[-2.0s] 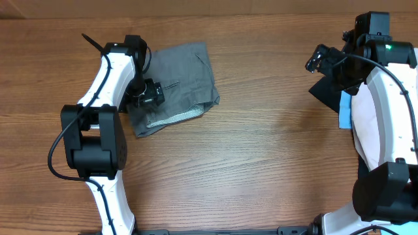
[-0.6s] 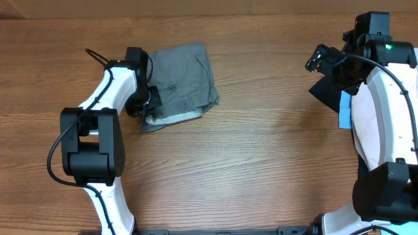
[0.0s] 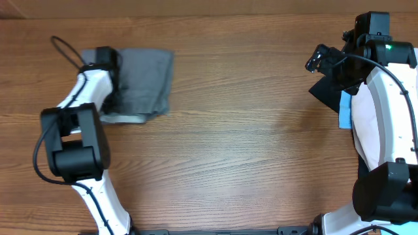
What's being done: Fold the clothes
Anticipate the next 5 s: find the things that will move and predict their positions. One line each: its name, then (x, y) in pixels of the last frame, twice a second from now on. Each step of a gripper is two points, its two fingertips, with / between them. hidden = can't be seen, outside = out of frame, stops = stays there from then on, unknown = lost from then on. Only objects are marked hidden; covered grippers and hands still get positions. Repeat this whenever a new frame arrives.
folded grey shorts: (123, 85) (94, 82) (88, 81) (88, 81) (89, 81) (92, 81) (92, 81) (92, 81) (92, 81) (86, 81) (68, 81)
robot's left gripper: (96, 106)/(97, 106) (55, 99)/(59, 98) (33, 95)/(53, 94) (91, 67)/(92, 67) (133, 78)/(133, 78) (132, 71)/(132, 71) (141, 70)/(141, 70) (134, 78)/(134, 78) (136, 83)/(136, 83) (126, 85)/(126, 85) (106, 85)/(106, 85)

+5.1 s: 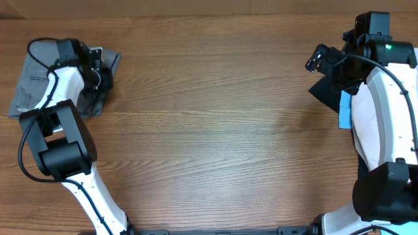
robot's left gripper: (109, 82)/(109, 82) (94, 76)/(94, 76) (72, 94)/(72, 94) (86, 107)/(86, 107) (77, 80)/(83, 77) (62, 79)/(88, 62) stops
robot's right gripper: (306, 66)/(334, 82) (306, 66)/(334, 82) (306, 66)/(334, 82) (306, 66)/(334, 82) (306, 66)/(334, 82) (306, 66)/(334, 82) (306, 66)/(334, 82) (306, 66)/(334, 82) (312, 57)/(343, 72) (336, 85)/(378, 91) (353, 140)/(395, 139)

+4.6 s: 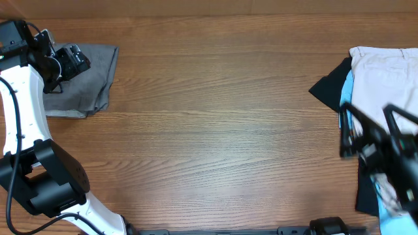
robot's left gripper: (62, 79)/(88, 62) (62, 79)/(88, 62) (62, 79)/(88, 62) (62, 79)/(88, 62) (62, 79)/(88, 62) (62, 79)/(88, 62) (62, 79)/(88, 62) (62, 79)/(88, 62) (62, 79)/(88, 62) (62, 79)/(88, 62) (39, 51)/(78, 36)
robot's right gripper: (343, 106)/(387, 107) (349, 146)/(390, 143) (322, 131)/(357, 125) (307, 127)/(338, 123) (300, 129)/(329, 127) (294, 133)/(324, 132) (292, 135)/(327, 130) stops

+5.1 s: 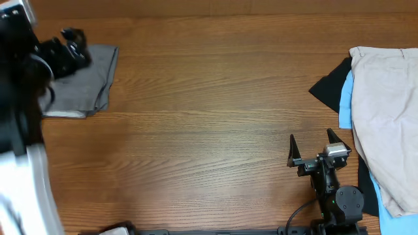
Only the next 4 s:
robot's left gripper: (41, 47)/(84, 35) (60, 114)/(114, 118) (102, 124)/(141, 125) (110, 129)/(146, 132) (107, 134)/(143, 134) (107, 140)/(141, 136) stops

